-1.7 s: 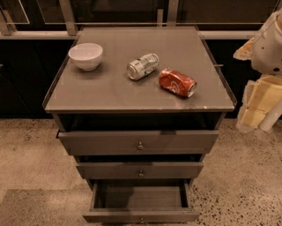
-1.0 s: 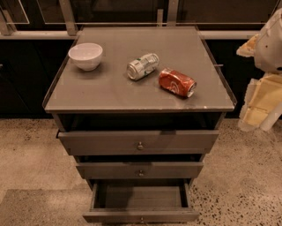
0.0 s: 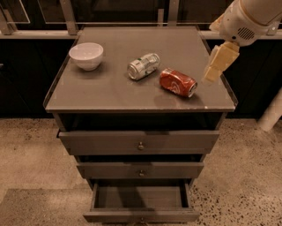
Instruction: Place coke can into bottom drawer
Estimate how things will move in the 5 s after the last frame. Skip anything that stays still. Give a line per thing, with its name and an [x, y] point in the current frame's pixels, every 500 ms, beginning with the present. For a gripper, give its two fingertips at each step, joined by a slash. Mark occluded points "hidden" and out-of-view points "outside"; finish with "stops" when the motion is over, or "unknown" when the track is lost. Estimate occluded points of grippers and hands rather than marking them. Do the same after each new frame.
red coke can: [178, 83] [178, 83] [178, 83] [178, 83] [176, 87] [175, 90] [175, 90] [175, 89] [189, 107] [202, 133] [202, 151]
robot gripper: [206, 83]/[210, 28] [203, 91]/[209, 40] [193, 98]/[200, 52] [181, 104]/[187, 63] [174, 103]/[179, 72] [171, 99]/[174, 79] [171, 97]/[174, 79] [171, 95]/[174, 77] [184, 112]/[191, 94] [196, 137]/[205, 121] [196, 155]/[205, 141]

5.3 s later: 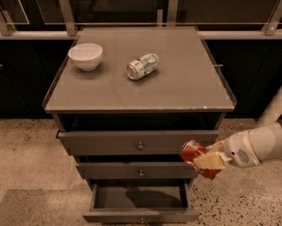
red coke can: [200, 159] [194, 168] [187, 177] [183, 183] [182, 186] [173, 190] [164, 194] [164, 194] [164, 196] [163, 197] [161, 194]
robot gripper: [194, 162]/[203, 150] [188, 170]/[196, 160] [182, 178]/[189, 170] [177, 184]/[184, 177] [177, 187]/[184, 180] [168, 190]/[175, 184] [160, 193]/[166, 188] [160, 194]/[166, 189] [159, 196]/[165, 191] [158, 196]/[164, 191] [157, 192]/[163, 188]

